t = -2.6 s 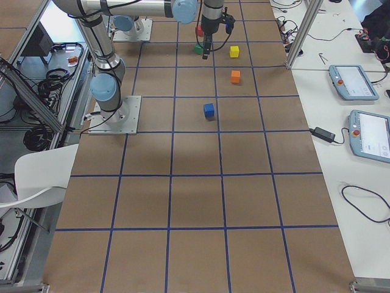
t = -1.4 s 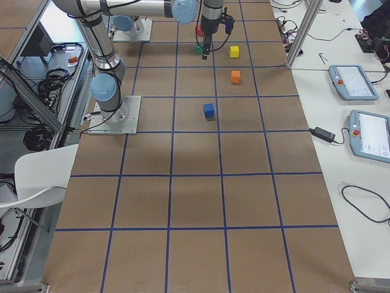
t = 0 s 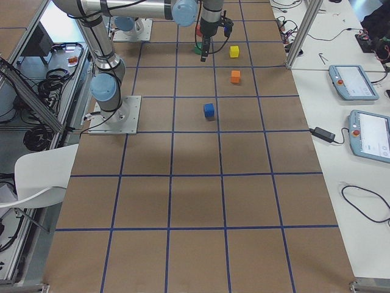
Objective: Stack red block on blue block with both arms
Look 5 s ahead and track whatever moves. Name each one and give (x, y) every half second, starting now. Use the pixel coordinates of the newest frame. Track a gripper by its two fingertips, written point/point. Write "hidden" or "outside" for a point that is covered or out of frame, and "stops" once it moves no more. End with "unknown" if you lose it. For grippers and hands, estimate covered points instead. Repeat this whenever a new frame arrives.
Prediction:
red block: (200, 31) (200, 31) (200, 31) (200, 31) hidden hidden hidden (216, 42) (216, 50) (215, 57) (215, 63)
robot's left gripper: outside outside/(208, 3) (204, 9)/(206, 16) (198, 20)/(201, 27) (197, 27)/(200, 32) (206, 23)/(207, 27) (211, 28)/(211, 33) (215, 43)/(214, 48) (214, 54)/(214, 59) (216, 52)/(216, 61) (223, 32)/(222, 41)

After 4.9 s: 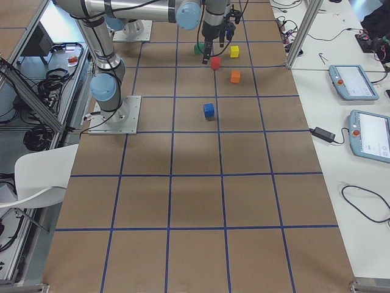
robot's left gripper: (222, 38)/(222, 47) (221, 3)/(219, 11) outside stops
robot's right gripper: (206, 51)/(205, 63) (211, 52)/(211, 64) (222, 50)/(222, 61) (223, 49)/(223, 60) (220, 51)/(221, 61) (220, 52)/(221, 64) (218, 56)/(218, 67) (216, 54)/(215, 65) (214, 58)/(213, 67) (215, 58)/(215, 64) (220, 55)/(219, 63)

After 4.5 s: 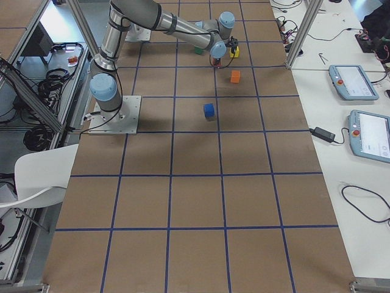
red block: (216, 61) (219, 62) (216, 73) (210, 91) (209, 100) (209, 102) stops
robot's right gripper: (215, 58)/(215, 64) (220, 55)/(219, 63) (215, 68)/(215, 75) (207, 86)/(208, 94) (207, 99)/(209, 107) (207, 100)/(209, 108) (207, 100)/(209, 107) (207, 100)/(209, 108) stops

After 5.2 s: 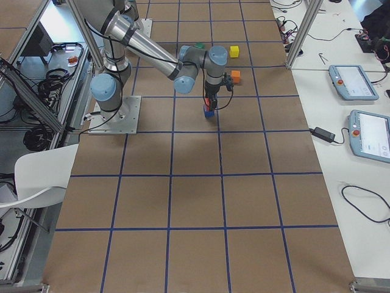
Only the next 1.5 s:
robot's right gripper: (208, 98)/(211, 110) (210, 90)/(213, 103) (202, 71)/(204, 84) (204, 53)/(204, 65)

